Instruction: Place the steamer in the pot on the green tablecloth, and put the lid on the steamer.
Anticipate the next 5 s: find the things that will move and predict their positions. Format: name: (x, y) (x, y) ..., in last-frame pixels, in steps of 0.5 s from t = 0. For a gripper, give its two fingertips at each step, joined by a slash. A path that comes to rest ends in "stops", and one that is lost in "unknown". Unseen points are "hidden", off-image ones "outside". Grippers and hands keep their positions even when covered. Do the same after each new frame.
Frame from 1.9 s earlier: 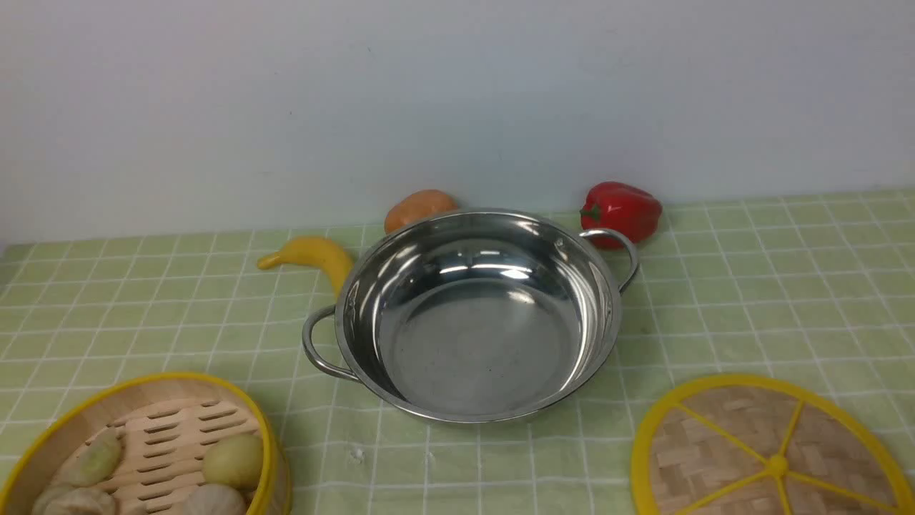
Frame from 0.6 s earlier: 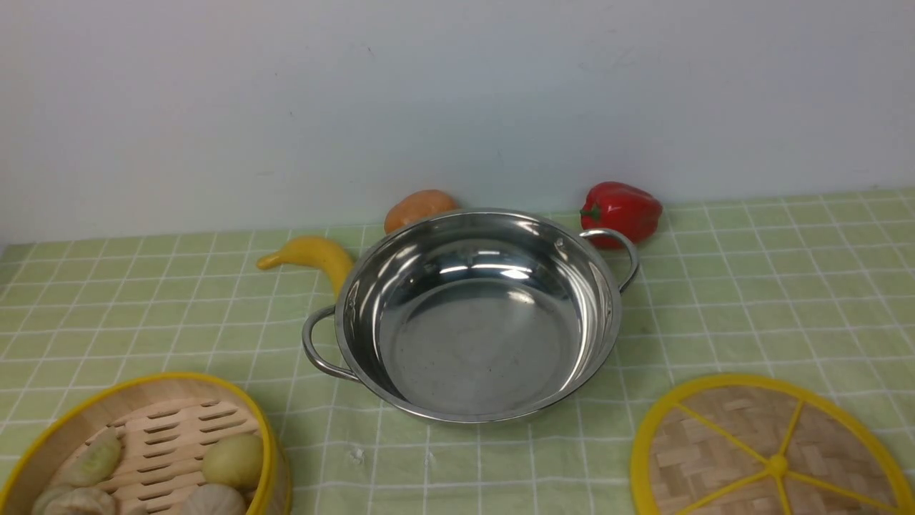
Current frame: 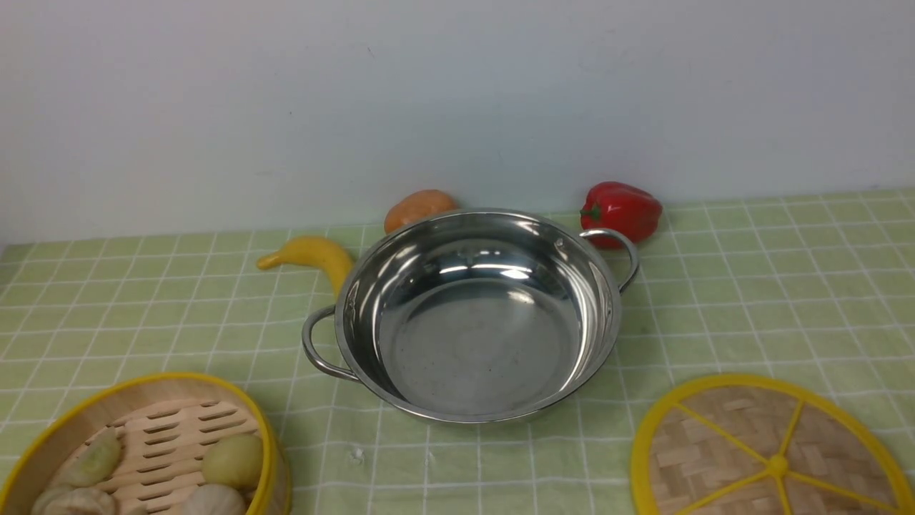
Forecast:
bamboo steamer with buns: (143, 478) (143, 478) (143, 478) (143, 478) (143, 478) (141, 476) (139, 473) (154, 331) (336, 226) (462, 270) (471, 305)
robot's left gripper: outside outside outside outside outside outside outside (153, 408)/(156, 416) (355, 291)/(356, 299) (459, 333)/(460, 340) (477, 365)/(478, 371)

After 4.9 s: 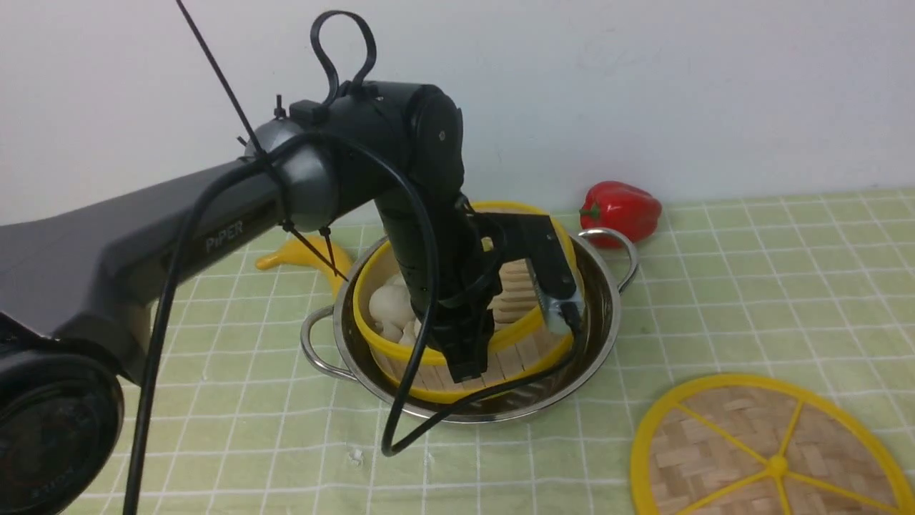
robot's left gripper: (473, 360)/(475, 366) (481, 366)/(485, 384) (474, 226)/(494, 256) outside (306, 35)/(309, 38) (11, 416)/(19, 416) outside outside stops
robot's right gripper: outside outside outside outside outside outside outside outside outside outside (814, 435)/(841, 422)

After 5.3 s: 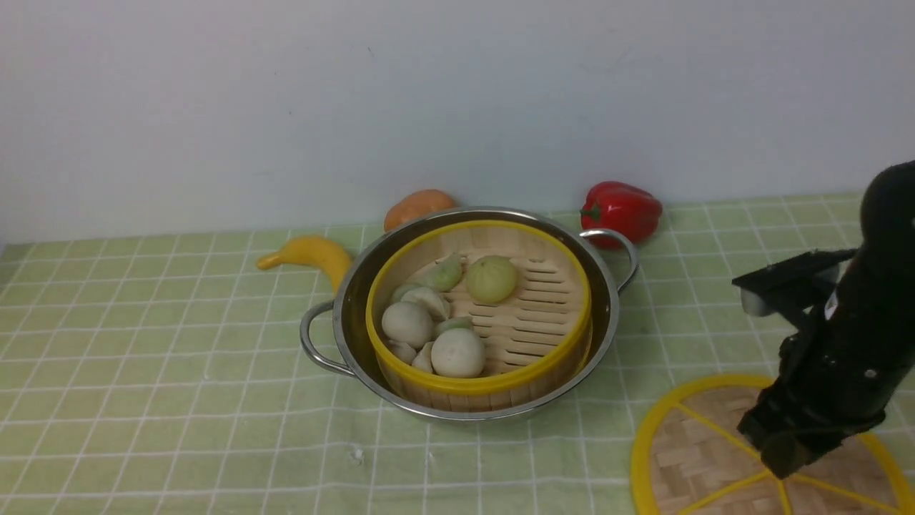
bamboo steamer with buns: (479, 315) (479, 315) (479, 315) (479, 315) (479, 315) (479, 315) (479, 315) (478, 316) (476, 318) (476, 329) (476, 336)
yellow-rimmed woven lid: (776, 471) (779, 469) (689, 408) (576, 331) (486, 272) (484, 287) (481, 296) (477, 299) (475, 302) (476, 310) (476, 316)
two-handled steel pot: (475, 313) (475, 313) (475, 313) (475, 313) (475, 313) (475, 313) (475, 313) (473, 314) (472, 315) (473, 325) (473, 332)
robot's right gripper: (775, 462)/(801, 451) (776, 473)/(796, 465) (725, 282)/(741, 274) (521, 239)/(531, 226) (502, 250)/(512, 238) (487, 262)/(497, 251) (479, 268)/(489, 257) (468, 275)/(477, 263) (468, 280)/(477, 268) (468, 279)/(477, 267) (469, 293)/(478, 281)

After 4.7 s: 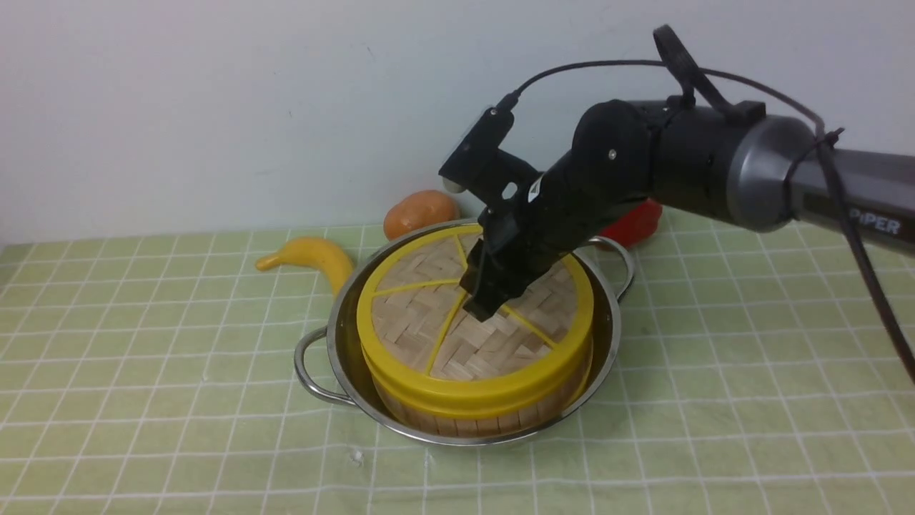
robot's right gripper: (470, 293)/(479, 282) (470, 293)/(478, 282) (459, 318)/(491, 274) (460, 284)/(489, 241) (455, 305)/(479, 262) (459, 288)/(471, 265) (463, 244)/(464, 242) (460, 288)/(481, 255) (464, 281)/(473, 269) stops

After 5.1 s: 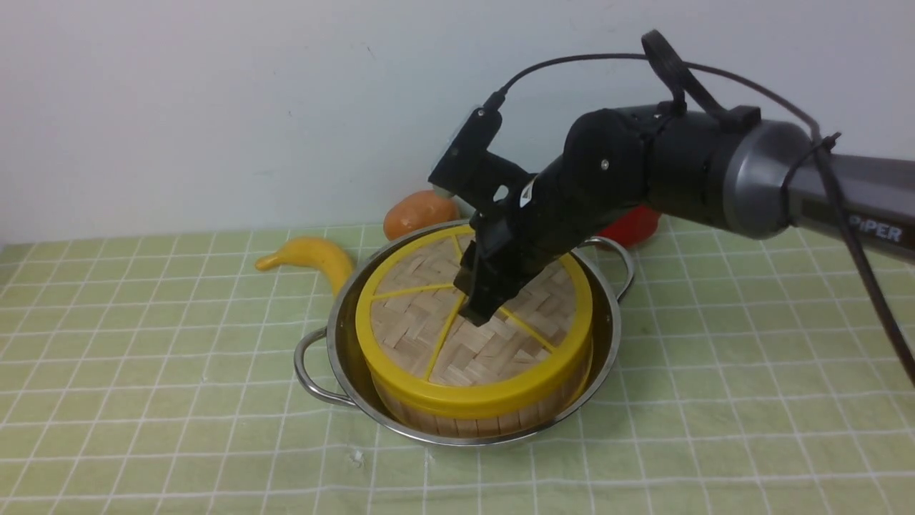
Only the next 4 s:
robot's right gripper: (466, 285)/(474, 272) (453, 260)/(486, 214) (485, 62)/(485, 62) (579, 121)/(582, 119) outside outside outside stops

